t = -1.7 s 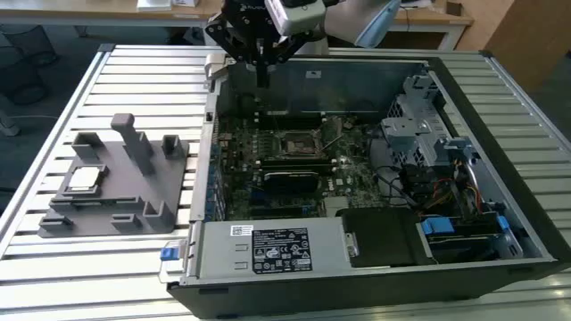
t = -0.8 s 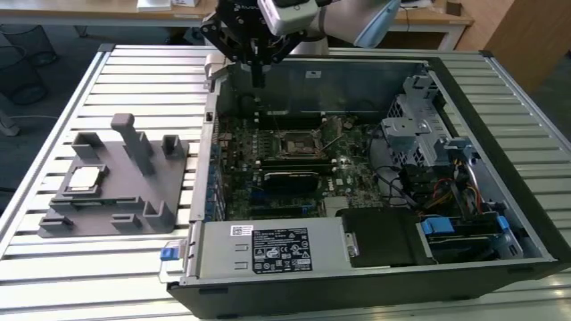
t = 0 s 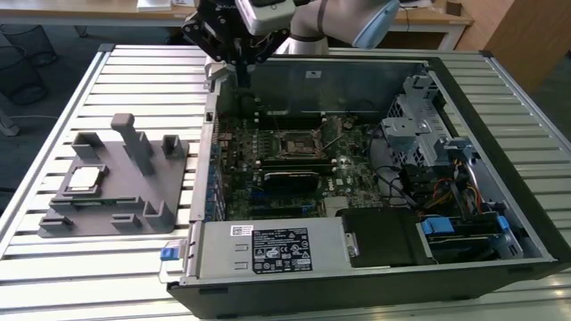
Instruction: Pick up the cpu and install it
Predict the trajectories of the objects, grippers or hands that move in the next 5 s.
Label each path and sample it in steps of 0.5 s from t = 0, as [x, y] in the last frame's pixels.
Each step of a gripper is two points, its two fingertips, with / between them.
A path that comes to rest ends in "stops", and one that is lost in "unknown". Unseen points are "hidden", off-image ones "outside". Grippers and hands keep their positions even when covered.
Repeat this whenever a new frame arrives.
gripper: [246, 94]/[246, 94] [233, 93]/[233, 93] [221, 92]/[221, 92] [212, 92]/[212, 92] [205, 92]/[204, 92] [197, 92]/[197, 92] [191, 92]/[190, 92] [184, 92]/[184, 92] [177, 92]/[177, 92] [168, 92]/[167, 92] [154, 92]/[154, 92]

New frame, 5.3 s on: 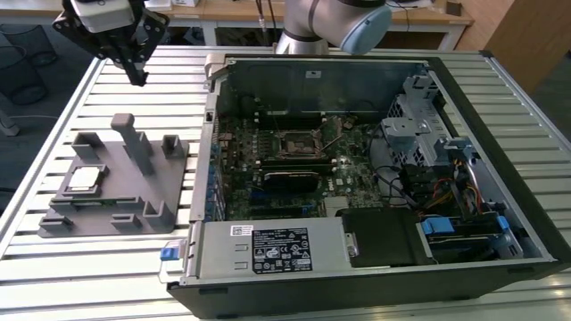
gripper: [147, 93]/[147, 93] [138, 93]/[137, 93] [128, 93]/[128, 93] [119, 94]/[119, 94] [109, 95]/[108, 95] [95, 96]/[95, 96] [80, 98]/[80, 98] [65, 101]/[65, 101] [58, 104]/[57, 104] [53, 107]/[53, 107] [47, 109]/[46, 109]

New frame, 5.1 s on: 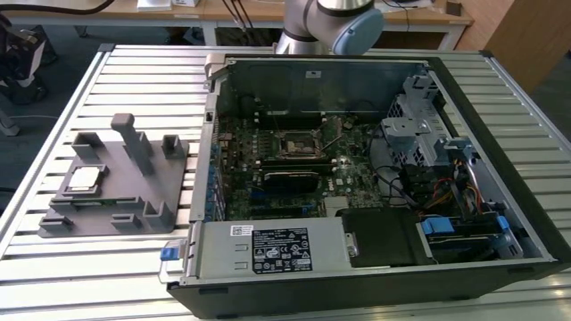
gripper: [45, 109]/[45, 109] [39, 110]/[38, 110] [38, 110]/[38, 110] [39, 110]/[38, 110] [40, 112]/[40, 112] [43, 116]/[42, 116] [44, 119]/[44, 119] [46, 123]/[46, 123] [47, 126]/[46, 126] [53, 127]/[42, 127] [59, 128]/[35, 127]

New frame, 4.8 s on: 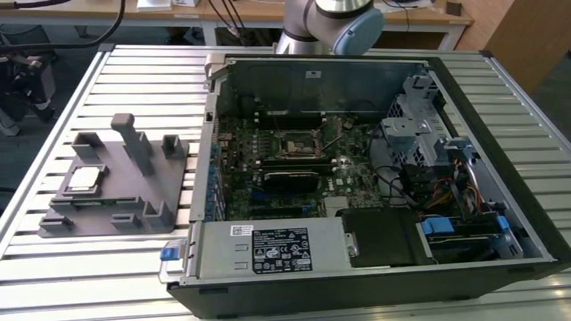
gripper: [58, 128]/[37, 127] [64, 129]/[30, 128] [69, 130]/[25, 130] [70, 135]/[26, 136] [73, 140]/[29, 140] [75, 143]/[32, 143] [77, 146]/[35, 146] [78, 147]/[36, 148] [79, 149]/[38, 149] stops

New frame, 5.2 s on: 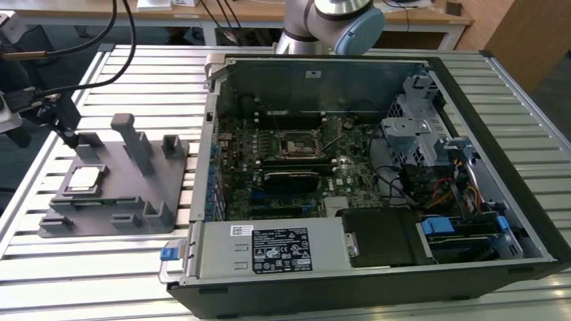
gripper: [81, 151]/[40, 152] [83, 153]/[42, 154] [84, 155]/[43, 156] [85, 157]/[44, 159] [86, 160]/[46, 161] [87, 161]/[47, 162] [88, 161]/[47, 163] [88, 162]/[48, 163] [88, 162]/[48, 164] [90, 163]/[50, 165] [92, 166]/[53, 168]

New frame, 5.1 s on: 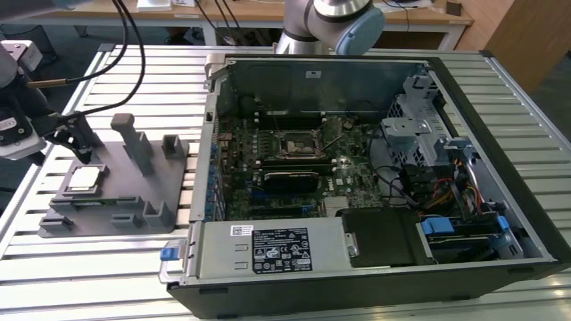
gripper: [93, 166]/[53, 168] [96, 169]/[57, 171] [99, 172]/[61, 174] [100, 175]/[62, 176] [101, 176]/[63, 178] [102, 176]/[64, 178] [102, 176]/[64, 178] [102, 177]/[65, 179] stops

